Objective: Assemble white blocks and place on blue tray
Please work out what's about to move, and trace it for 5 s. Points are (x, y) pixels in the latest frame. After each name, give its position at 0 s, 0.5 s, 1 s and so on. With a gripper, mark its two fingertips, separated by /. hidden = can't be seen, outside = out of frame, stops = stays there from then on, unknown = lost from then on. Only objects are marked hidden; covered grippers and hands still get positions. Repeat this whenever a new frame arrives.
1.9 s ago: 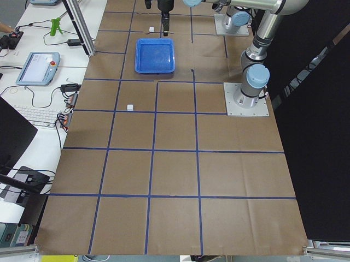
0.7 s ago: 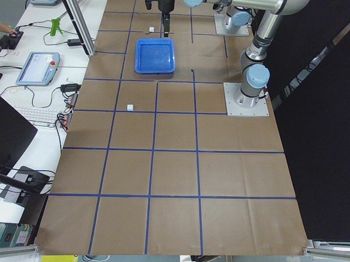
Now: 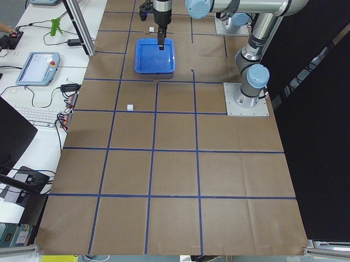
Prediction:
small white block: (130, 108) (130, 108) (130, 108) (130, 108) (130, 108) (130, 108) (131, 99) (133, 85) (134, 71) (143, 64) (152, 59)
small white block: (151, 29) hidden hidden hidden (151, 29) (151, 29) (151, 29) (151, 29) (151, 29) (149, 25) (147, 21)
robot's left gripper: (162, 51)/(164, 39) (155, 73)/(164, 62) (137, 94)/(151, 88) (127, 106)/(142, 104) (127, 109)/(141, 107) (125, 108)/(140, 108) (126, 108)/(136, 108) (126, 102)/(132, 103) (132, 72)/(137, 72) (147, 54)/(151, 55) (153, 57)/(158, 58)
robot's right gripper: outside outside outside (161, 5)/(149, 6) (159, 18)/(147, 18) (159, 26)/(148, 25) (159, 29)/(148, 28) (159, 29)/(148, 29) (157, 30)/(148, 29) (153, 30)/(149, 30) (149, 25)/(145, 24)

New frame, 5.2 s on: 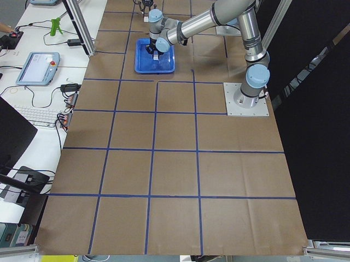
small white block: (146, 19) hidden hidden hidden hidden (156, 51) (156, 53) stops
robot's left gripper: (154, 58)/(159, 59) (155, 59)/(160, 60) (151, 56)/(162, 56) (156, 47)/(168, 45) (169, 39)/(181, 34) (171, 39)/(178, 30) (172, 37)/(174, 27) (171, 38)/(171, 27) stops
robot's right gripper: (149, 20)/(145, 19) (155, 16)/(150, 15) (157, 20)/(153, 19) (157, 28)/(153, 27) (158, 40)/(153, 39) (159, 50)/(154, 49) (159, 54)/(155, 53) stops

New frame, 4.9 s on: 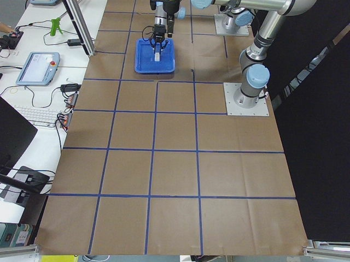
robot's right gripper: (160, 55)/(155, 55) (160, 55)/(155, 55) (160, 55)/(155, 55) (160, 55)/(155, 55) (158, 52)/(150, 51) (157, 39)/(145, 36) (160, 22)/(150, 18) (162, 11)/(155, 5) outside outside outside

